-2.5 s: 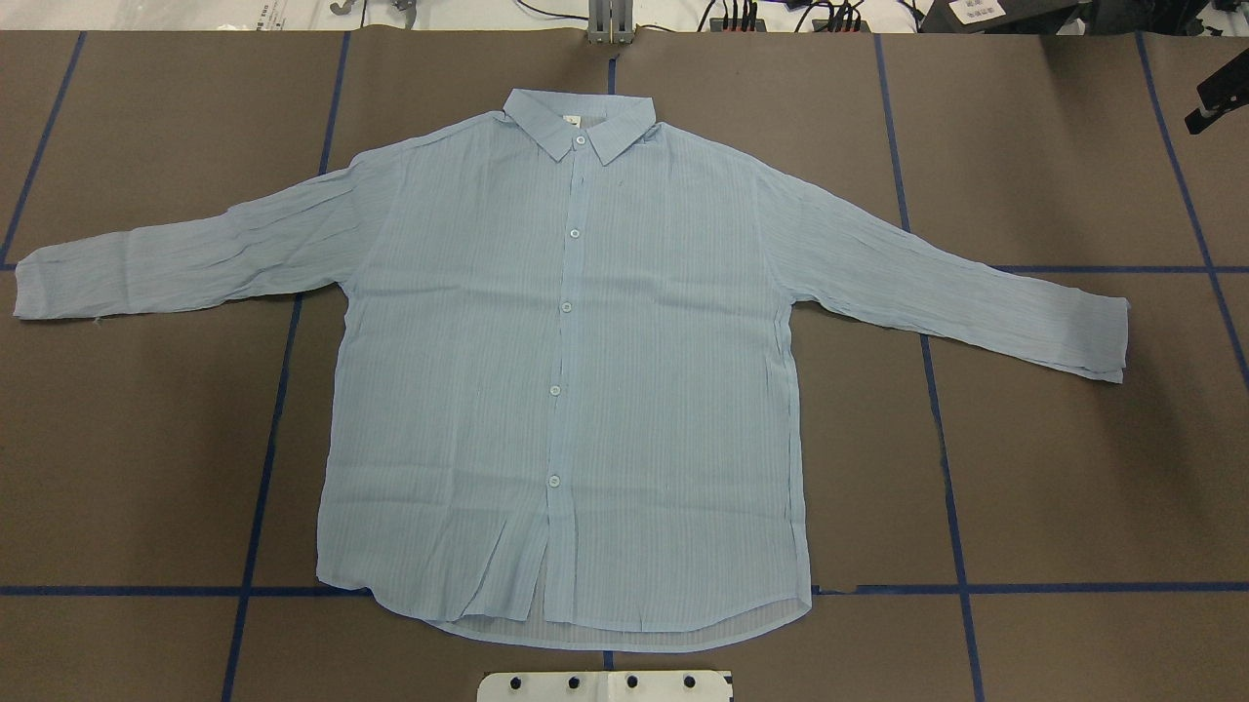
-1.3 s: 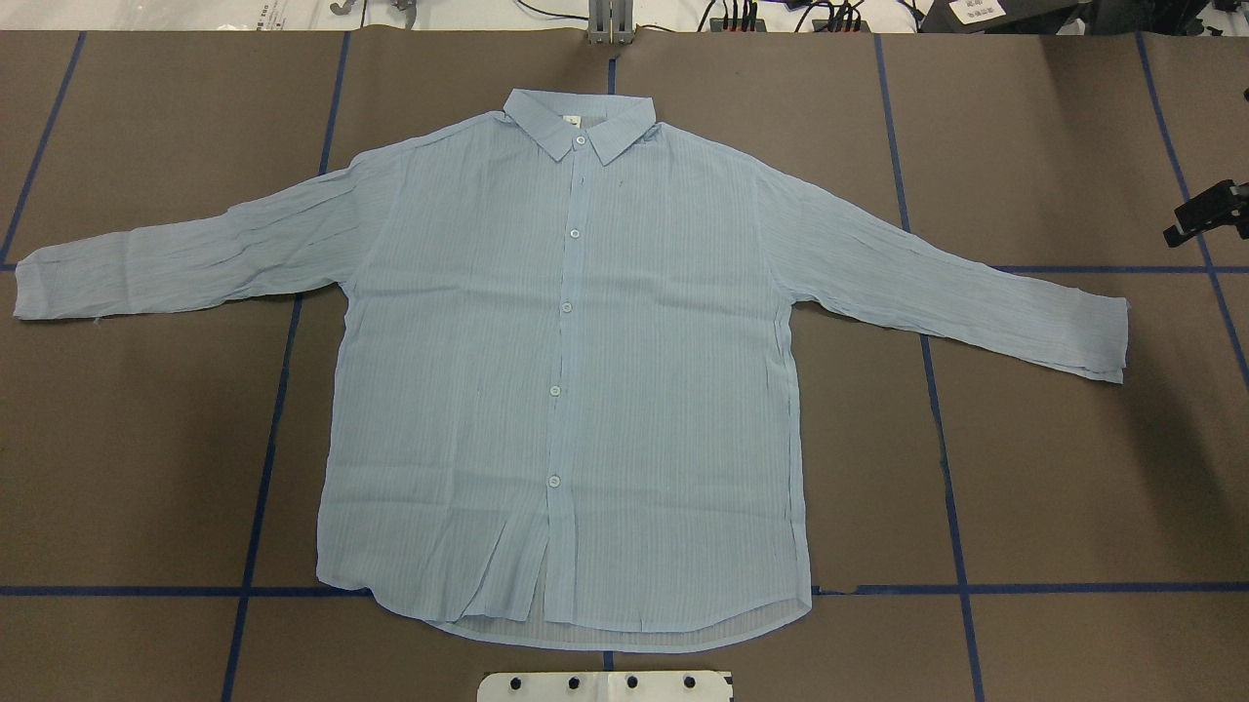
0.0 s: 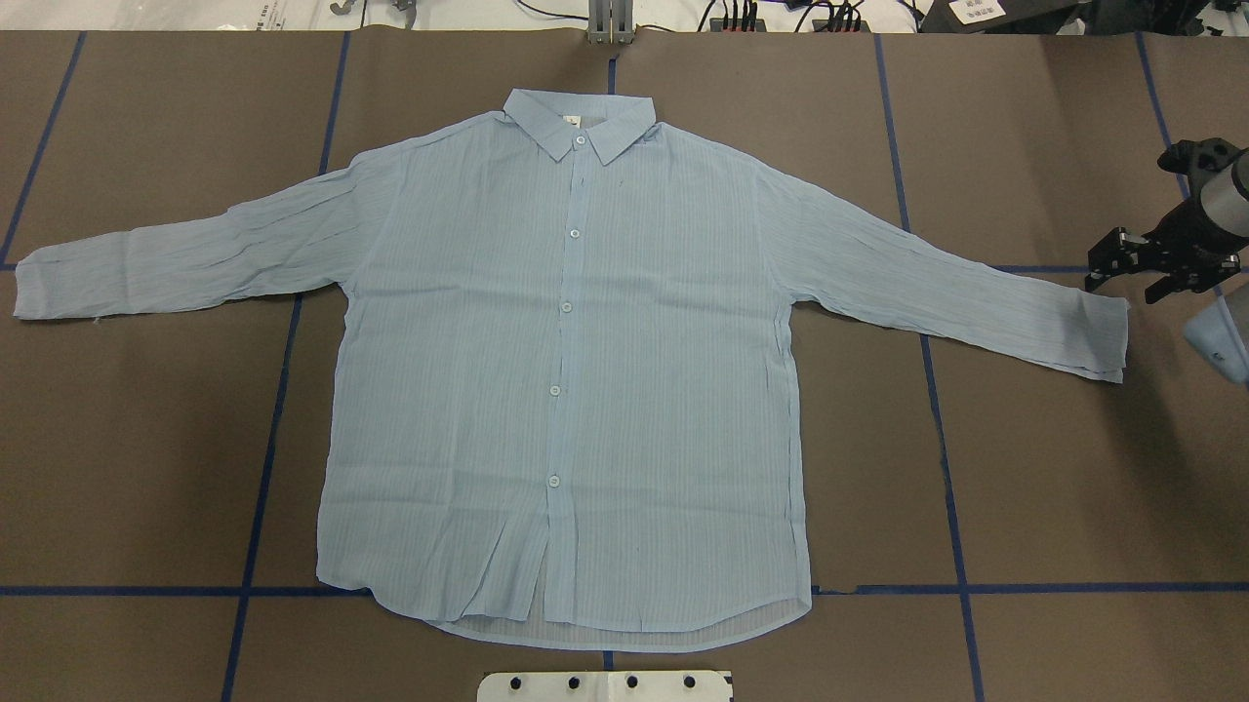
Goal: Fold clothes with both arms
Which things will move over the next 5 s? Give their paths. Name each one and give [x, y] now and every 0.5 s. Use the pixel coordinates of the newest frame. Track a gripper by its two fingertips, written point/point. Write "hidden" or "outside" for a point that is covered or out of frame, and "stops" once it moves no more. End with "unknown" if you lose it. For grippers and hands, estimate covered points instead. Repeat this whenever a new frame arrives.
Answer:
light blue button-up shirt: [566, 361] [566, 361] [566, 360] [566, 359] [554, 361] [542, 363] stops
robot's right gripper: [1088, 286]/[1145, 297] [1104, 298]/[1130, 303] [1109, 294]/[1109, 294] [1042, 243]/[1042, 243] [863, 206]/[863, 206] [698, 150]/[698, 150] [557, 140]/[558, 140] [501, 163]/[501, 163] [481, 185]/[482, 186] [431, 177]/[471, 213] [423, 153]/[479, 206]

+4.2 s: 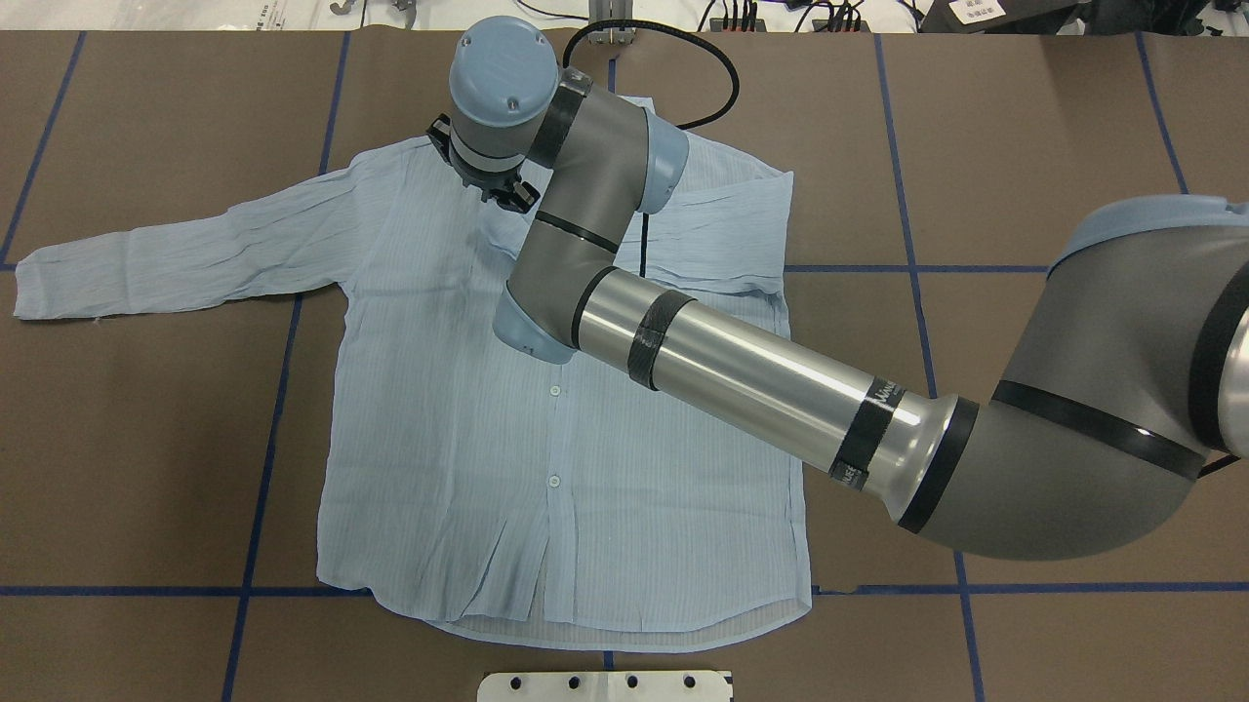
light blue button-up shirt: [535, 365] [535, 365] [535, 365] [535, 365] [535, 365] [535, 365] [535, 365] [535, 365] [543, 365] [554, 369] [563, 375]
robot's left gripper: outside outside outside outside/[44, 267] [3, 261]/[55, 270] [23, 274]/[70, 283] [42, 279]/[61, 282] [65, 264]/[66, 264] [140, 205]/[141, 205] [360, 192]/[361, 192] [599, 197]/[599, 196]
robot's right gripper: [473, 186]/[480, 192] [415, 170]/[470, 220] [450, 135]/[504, 189] [496, 127]/[549, 181] [507, 136]/[559, 189] [502, 142]/[555, 195] [498, 155]/[551, 207] [502, 157]/[555, 209] [576, 152]/[628, 203] [738, 137]/[793, 178] [833, 143]/[890, 177]

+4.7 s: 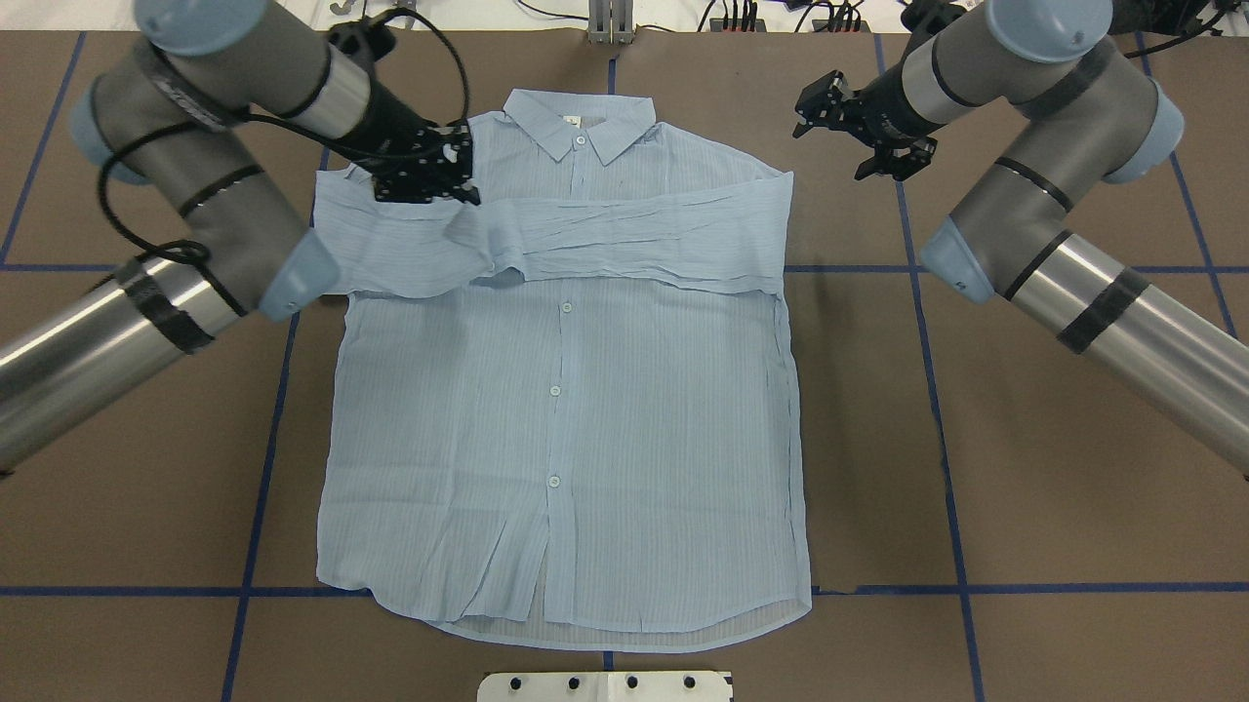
robot's left gripper: [482, 199]/[483, 199] [657, 201]/[658, 201] [694, 234]/[725, 216] [648, 254]/[713, 216] [553, 233]/[612, 201] [539, 228]/[598, 197] [536, 229]/[595, 198] [534, 232]/[593, 201] [533, 233]/[591, 202] [520, 239]/[578, 208] [417, 335]/[477, 307]
robot's right gripper: [798, 134]/[854, 172] [846, 150]/[903, 183] [849, 166]/[906, 199] [782, 251]/[841, 284] [736, 399]/[802, 440] [735, 500]/[800, 541] [753, 539]/[813, 576] [763, 558]/[821, 593] [773, 576]/[819, 603] [794, 594]/[798, 597] [794, 598]/[795, 598]

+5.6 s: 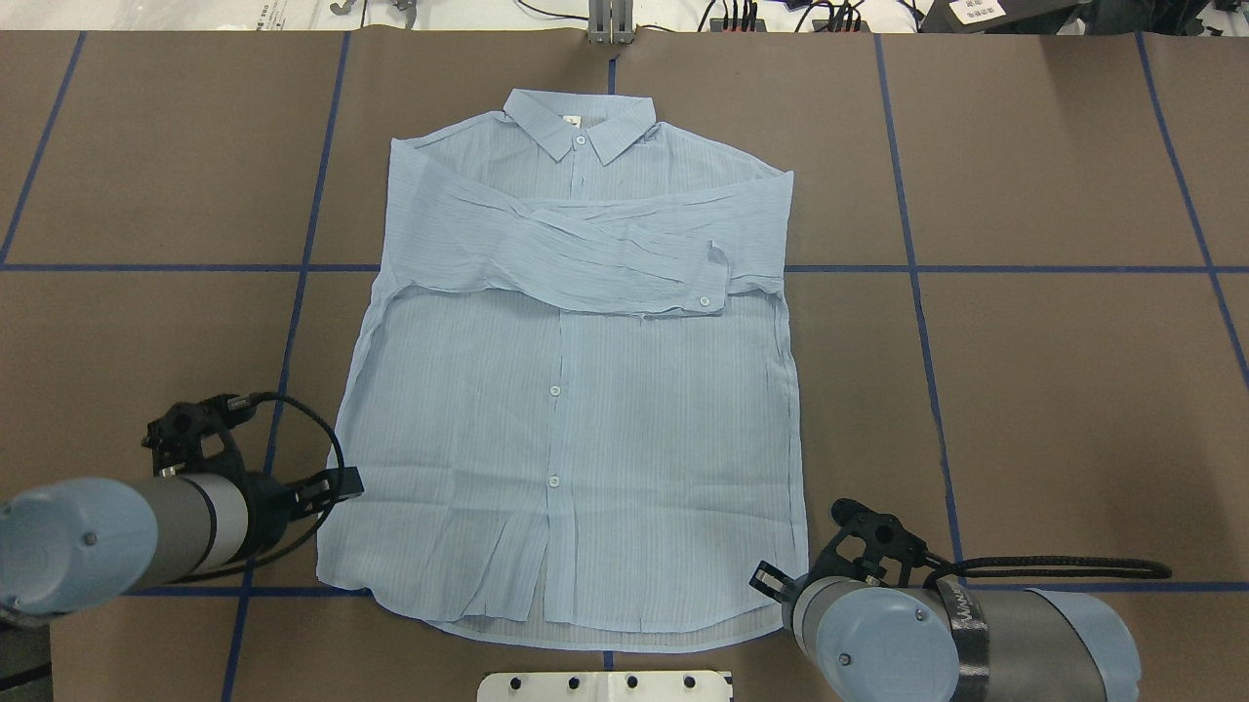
light blue button-up shirt: [574, 382] [574, 382] [574, 382] [576, 384] [591, 400] [603, 404] [603, 371] [597, 307] [599, 284] [600, 275] [601, 266]
robot's left gripper: [291, 509]/[359, 483] [290, 576]/[350, 551] [307, 577]/[348, 560] [339, 568]/[339, 568] [355, 591]/[355, 591] [364, 610]/[364, 610] [376, 484]/[376, 484] [361, 336]/[362, 336] [365, 258]/[365, 258] [379, 202]/[379, 201] [401, 192]/[401, 192]
robot's right gripper: [796, 597]/[796, 597] [796, 597]/[796, 597] [797, 597]/[798, 597] [805, 597]/[805, 597] [843, 622]/[844, 622] [862, 611]/[862, 612] [856, 485]/[856, 485] [834, 357]/[835, 357] [833, 251]/[834, 251] [807, 173]/[808, 173] [798, 171]/[799, 171]

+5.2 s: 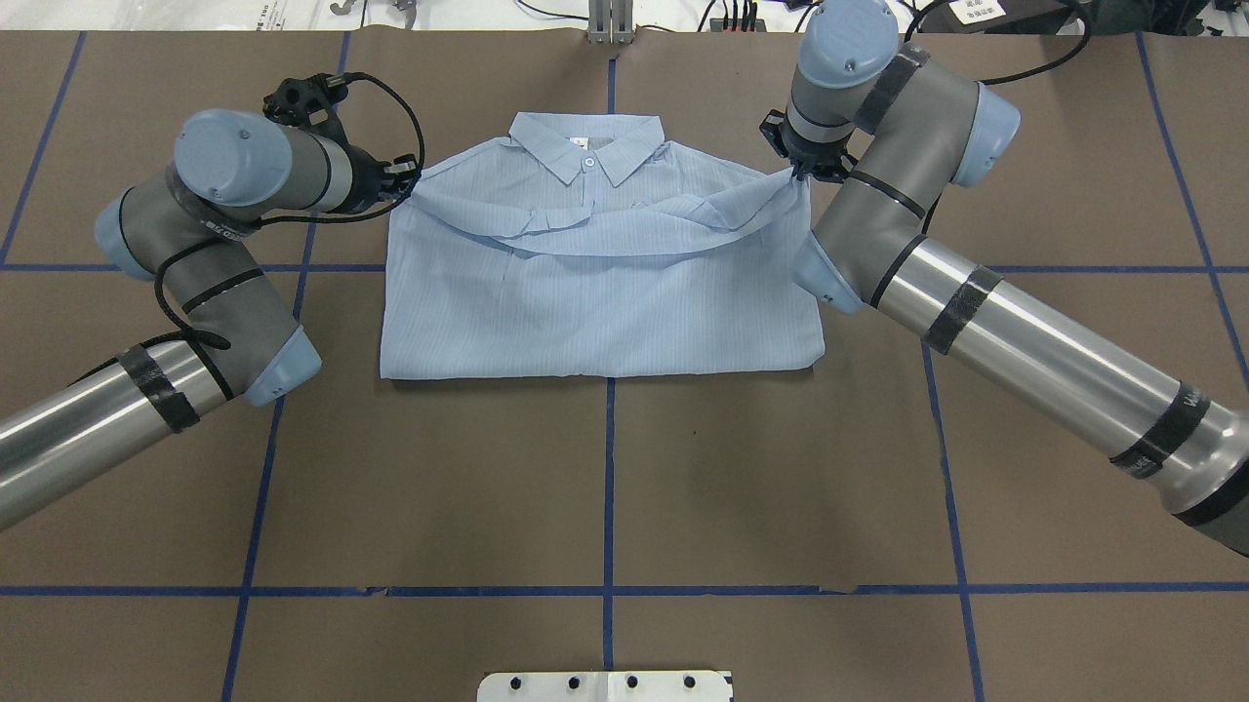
robot's left gripper: [404, 191]/[405, 191] [401, 188]/[402, 188] [393, 178]/[393, 177] [388, 177]/[396, 174] [369, 169]/[409, 154] [368, 170]/[408, 155] [371, 172]/[411, 157] [368, 173]/[409, 159] stops
robot's right gripper: [800, 173]/[800, 173] [801, 174]/[801, 174] [800, 172]/[800, 172] [796, 170]/[800, 172] [774, 150]/[822, 184] [771, 235]/[824, 282] [785, 322]/[834, 373] [791, 354]/[831, 394] [806, 372]/[806, 372] [809, 363]/[809, 363] [803, 341]/[830, 371]

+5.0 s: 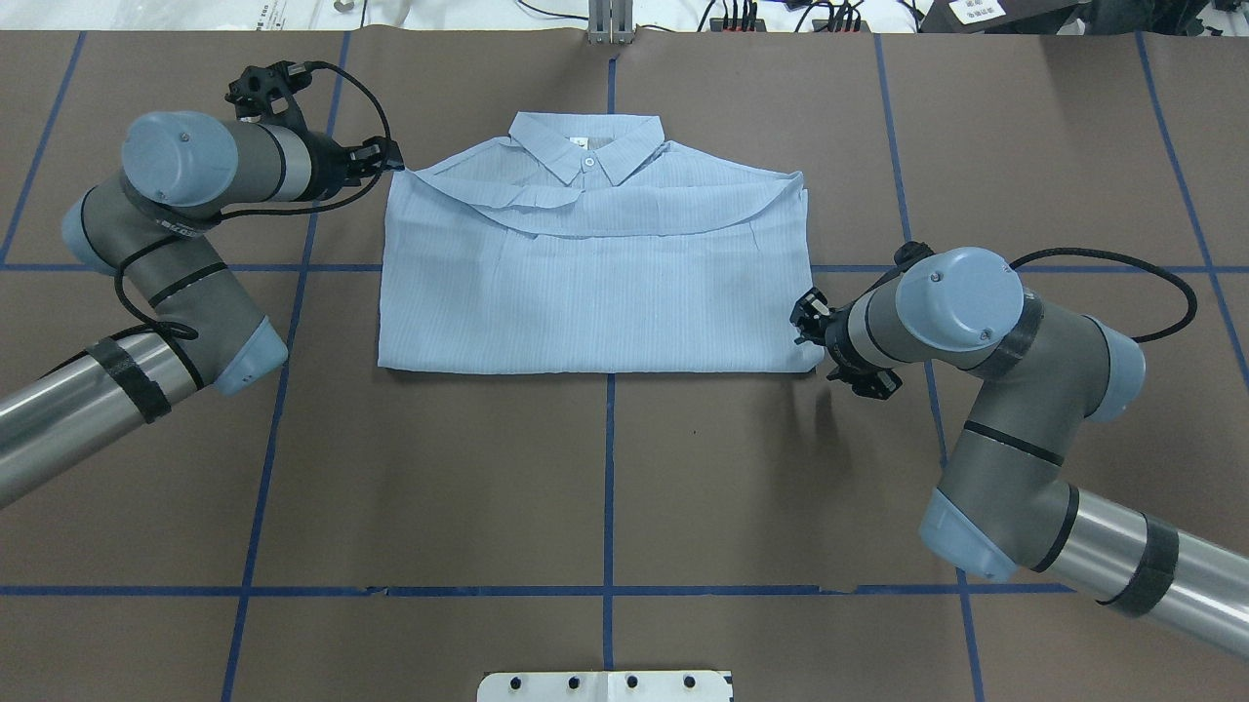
light blue button-up shirt: [601, 259] [601, 259] [601, 259] [612, 271] [663, 333] [730, 431] [746, 468] stops
robot's left gripper: [361, 178]/[401, 164] [362, 179]/[402, 165] [362, 180]/[402, 166] [362, 180]/[402, 166] [367, 178]/[407, 164] [393, 216]/[431, 195] [404, 306]/[443, 278] [429, 411]/[473, 376] [472, 460]/[518, 426] [479, 469]/[524, 438] [488, 442]/[506, 429]
robot's right gripper: [803, 341]/[830, 371] [800, 338]/[837, 378] [809, 353]/[820, 365] [814, 362]/[815, 362] [876, 494]/[877, 494] outside outside [859, 495]/[929, 548] [869, 366]/[937, 403] [862, 347]/[929, 380] [852, 341]/[918, 374]

